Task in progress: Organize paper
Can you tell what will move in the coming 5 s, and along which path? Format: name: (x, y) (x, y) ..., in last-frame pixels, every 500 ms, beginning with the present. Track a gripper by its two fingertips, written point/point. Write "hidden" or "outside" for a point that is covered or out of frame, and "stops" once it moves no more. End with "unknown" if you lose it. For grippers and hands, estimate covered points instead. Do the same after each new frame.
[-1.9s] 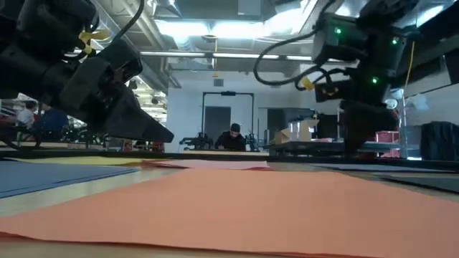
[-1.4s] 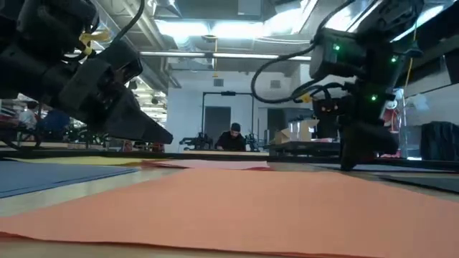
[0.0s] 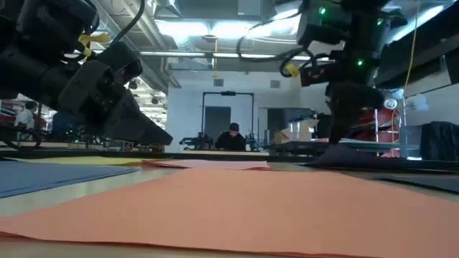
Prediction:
purple-blue paper sheet: (377, 161) (359, 152) (342, 144) (330, 139) (328, 138) (328, 138) (326, 137) (324, 136) (322, 135) (321, 135) (323, 130)
left gripper: (171, 143)/(173, 138) (204, 121)/(205, 116) (236, 99)/(238, 94) (260, 80)/(261, 76) (264, 79)/(265, 75) (264, 80)/(265, 76) (266, 81)/(267, 77) (268, 83)/(269, 79) (270, 85)/(271, 81) (285, 92)/(282, 88) (281, 99)/(282, 95)
right gripper: (331, 145)/(335, 144) (314, 121)/(318, 121) (297, 98)/(301, 98) (285, 82)/(289, 82) (282, 81)/(286, 81) (282, 80)/(285, 80) (280, 79)/(284, 79) (279, 77)/(282, 77) (277, 75)/(280, 75) stops

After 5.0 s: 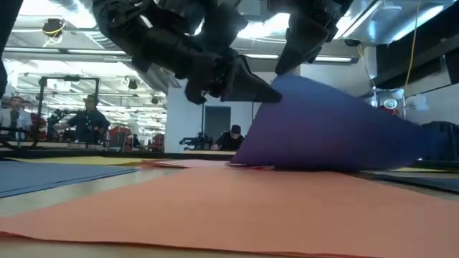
purple-blue paper sheet: (323, 130) (259, 140) (195, 151) (127, 161) (60, 171) (46, 173) stops
left gripper: (281, 99)/(282, 95) (195, 101)/(197, 98) (127, 102)/(130, 100) outside outside outside outside outside outside (105, 127)/(107, 123) (158, 107)/(159, 103)
right gripper: (276, 74)/(280, 75) (277, 59)/(281, 60) (278, 48)/(283, 49) (279, 49)/(284, 50) (280, 50)/(285, 51) (280, 51)/(284, 51) (279, 51)/(283, 52) (280, 52)/(284, 53) (303, 66)/(307, 66) (322, 108)/(327, 108) (338, 146)/(343, 146)

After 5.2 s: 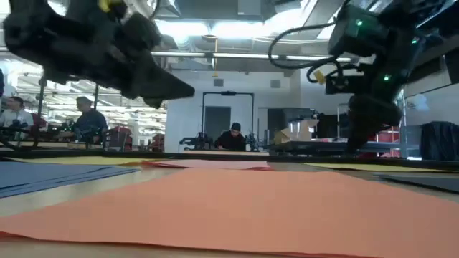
yellow paper sheet: (377, 168) (377, 168) (377, 168) (371, 167) (360, 166) (349, 165) stops
left gripper: (194, 94)/(194, 90) (193, 106)/(194, 102) (192, 119)/(194, 115) (198, 120)/(200, 117) (208, 114)/(210, 110) (218, 107)/(220, 104) (224, 108)/(226, 104) (228, 114)/(230, 109) (230, 117)/(232, 112) stops
right gripper: (345, 156)/(350, 155) (340, 162)/(346, 161) (336, 168)/(341, 167) (329, 167)/(334, 165) (321, 160)/(326, 158) (312, 153)/(317, 152) (311, 156)/(316, 155) (314, 166)/(318, 165) (315, 171)/(319, 170) (313, 171)/(317, 170) (311, 171)/(315, 170)

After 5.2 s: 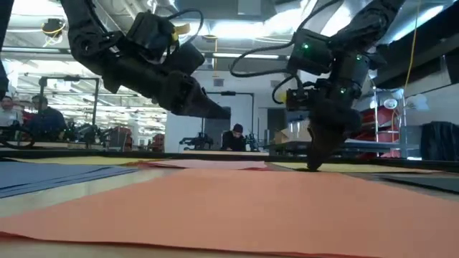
yellow paper sheet: (347, 168) (347, 168) (347, 168) (347, 168) (347, 168) (347, 168) (347, 168) (347, 168) (347, 168) (344, 166) (331, 159)
right gripper: (310, 171)/(314, 170) (309, 171)/(313, 171) (305, 165)/(309, 165) (301, 162)/(306, 162) (300, 167)/(304, 166) (299, 171)/(303, 169) (298, 170)/(302, 169) (297, 170)/(302, 169) (295, 170)/(300, 169) (293, 166)/(298, 165) (286, 142)/(290, 142)

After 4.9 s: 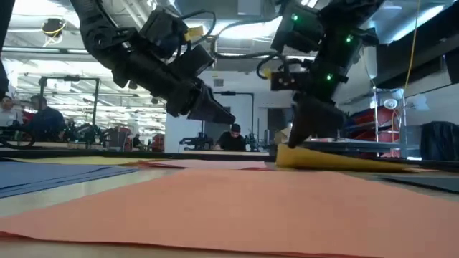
yellow paper sheet: (334, 161) (321, 150) (318, 146) (325, 144) (294, 143) (263, 141) (222, 137) (171, 129) (138, 128) (119, 131) (127, 134)
left gripper: (233, 123)/(236, 118) (245, 110)/(247, 102) (260, 128)/(260, 117) (267, 121)/(268, 118) (235, 117)/(237, 114) (202, 113)/(205, 111) (163, 105)/(166, 102) (118, 91)/(121, 89) (88, 88)/(92, 86) (75, 91)/(78, 88) (86, 94)/(88, 90)
right gripper: (289, 148)/(293, 148) (275, 122)/(279, 122) (270, 116)/(274, 117) (270, 115)/(274, 116) (275, 108)/(279, 109) (280, 100)/(284, 102) (284, 97)/(288, 98) stops

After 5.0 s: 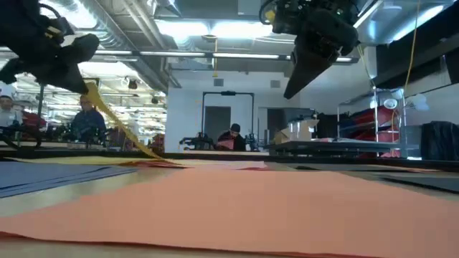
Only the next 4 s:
yellow paper sheet: (127, 134) (133, 135) (137, 142) (142, 150) (147, 157) (164, 153) (164, 156) (170, 159) (164, 165)
left gripper: (86, 94)/(88, 90) (90, 95)/(92, 92) (92, 103)/(94, 100) (93, 112)/(97, 108) (95, 120)/(99, 115) (134, 103)/(138, 100) (130, 111)/(134, 108) (127, 107)/(131, 102) (151, 82)/(156, 77)
right gripper: (285, 97)/(288, 99) (285, 97)/(288, 99) (273, 110)/(277, 112) (261, 123)/(265, 124) (250, 136)/(253, 137) (247, 165)/(250, 166) stops

